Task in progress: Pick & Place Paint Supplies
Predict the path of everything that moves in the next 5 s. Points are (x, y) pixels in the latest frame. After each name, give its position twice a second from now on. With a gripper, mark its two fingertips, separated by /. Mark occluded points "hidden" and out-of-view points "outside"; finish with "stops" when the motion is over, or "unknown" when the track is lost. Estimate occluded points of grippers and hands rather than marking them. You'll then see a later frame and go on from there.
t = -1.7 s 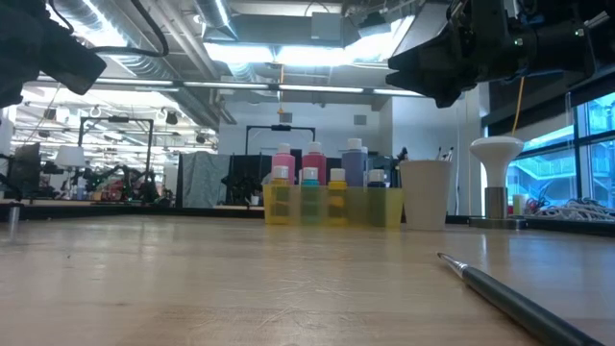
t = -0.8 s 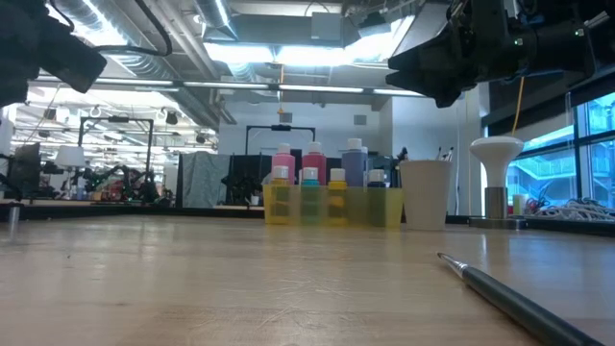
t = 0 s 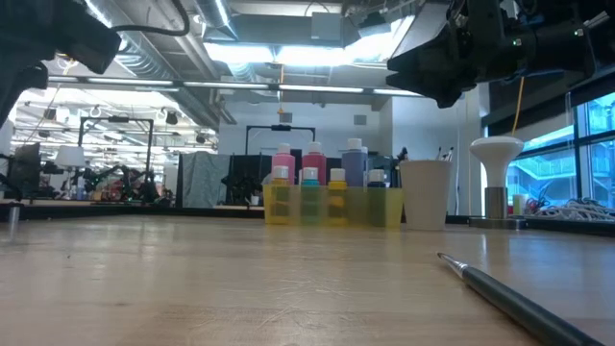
dark green paint bottle: hidden hidden (5, 161) (84, 127) (166, 92) (209, 78) (224, 76) (258, 68) (271, 64) stops
robot's left gripper: outside outside (23, 128)/(15, 122) (98, 92)/(95, 85) (175, 72)/(171, 64) (222, 56)/(219, 48) (222, 56)/(220, 48) (255, 48)/(254, 41) (271, 39)/(271, 30) (271, 39)/(271, 30) (280, 37)/(279, 23)
robot's right gripper: (387, 66)/(386, 81) (388, 63)/(386, 79) (386, 70)/(386, 86) (377, 63)/(373, 82) (323, 60)/(320, 79) (263, 81)/(270, 95) (256, 70)/(266, 91) (255, 60)/(262, 81) (259, 75)/(265, 93) (262, 84)/(266, 95) (266, 94)/(268, 100)

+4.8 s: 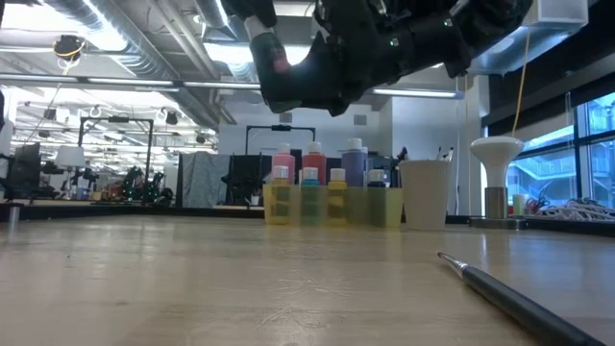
dark green paint bottle: (272, 66) (270, 53) (269, 40) (268, 28) (268, 32) (269, 37) (270, 41) (261, 51) (283, 16) (303, 54) (309, 114)
robot's left gripper: (272, 40)/(272, 28) (277, 2)/outside outside (222, 8)/(214, 6) outside (264, 3)/outside (270, 22)/(263, 4) (266, 27)/(261, 15) (277, 5)/outside (309, 23)/(310, 18) (311, 99)/(313, 97)
robot's right gripper: (265, 91)/(267, 97) (264, 89)/(266, 96) (255, 48)/(256, 58) (255, 45)/(255, 55) (256, 53)/(257, 63) (258, 62)/(259, 71) (258, 65)/(259, 74) (258, 66)/(261, 80) (299, 86)/(303, 100) (351, 21)/(342, 51) (364, 4)/(354, 34)

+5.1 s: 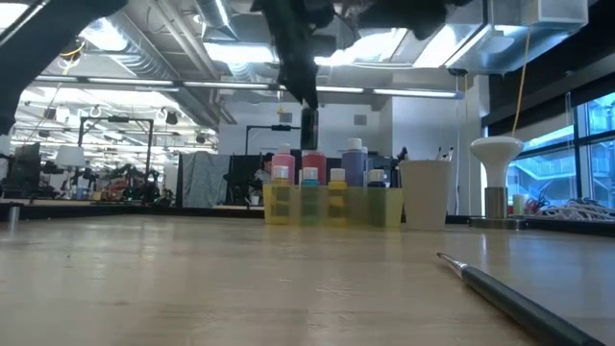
dark green paint bottle: (309, 126) (300, 143) (306, 145) (307, 163) (306, 181) (307, 181) (307, 183) (305, 190) (304, 195) stops
robot's left gripper: (312, 108)/(314, 106) (298, 129)/(307, 126) (300, 129)/(310, 126) (303, 148)/(313, 147) (302, 165)/(312, 165) (303, 168)/(314, 168) (306, 168)/(316, 168) (304, 177)/(318, 177) (305, 173)/(317, 173) (301, 147)/(311, 147) (284, 67)/(290, 62)
robot's right gripper: outside/(360, 24) (393, 2)/(387, 21) outside/(405, 3) outside outside outside outside outside outside outside outside

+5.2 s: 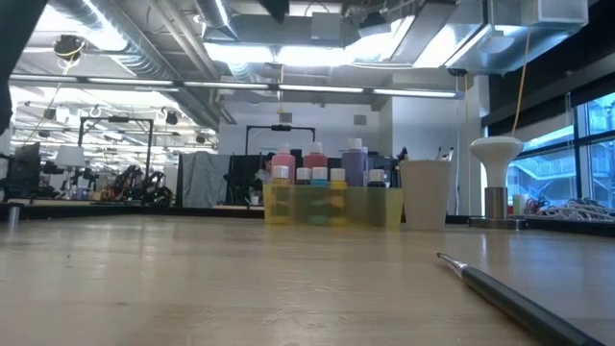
robot's left gripper: (280, 26)/(285, 20) outside outside outside (169, 48)/(166, 42) (153, 45)/(142, 35) (126, 21)/(105, 5) (114, 28)/(90, 12) (114, 29)/(89, 13) stops
robot's right gripper: outside outside outside outside (382, 8)/(428, 48) (356, 129)/(425, 149) (399, 192)/(473, 197) (416, 232)/(490, 237) (414, 258)/(488, 266) (447, 279)/(530, 281) (474, 283)/(534, 283)

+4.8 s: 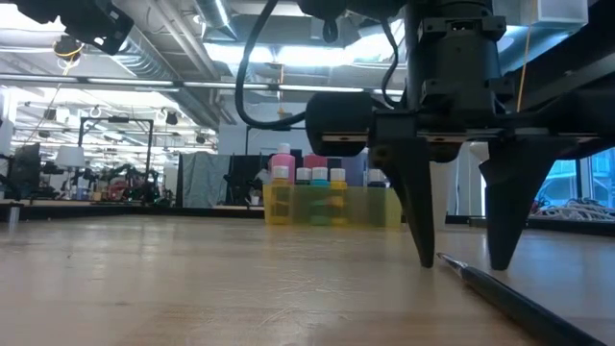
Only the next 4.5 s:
black paintbrush: (525, 309) (548, 301) (565, 294) (482, 206) (395, 83) (393, 30) (434, 72) (439, 106) (433, 133) (428, 160)
robot's left gripper: (113, 31)/(89, 15) (110, 29)/(85, 13) (108, 45)/(83, 29) (95, 21)/(65, 0) (96, 14)/outside (95, 11)/outside (100, 12)/outside stops
robot's right gripper: (463, 282)/(536, 283) (489, 283)/(516, 283) (498, 283)/(500, 283) (428, 210)/(428, 210) (389, 37)/(389, 37) outside (431, 33)/(431, 33) (435, 60)/(435, 60) (429, 92)/(429, 92) (429, 118)/(430, 118)

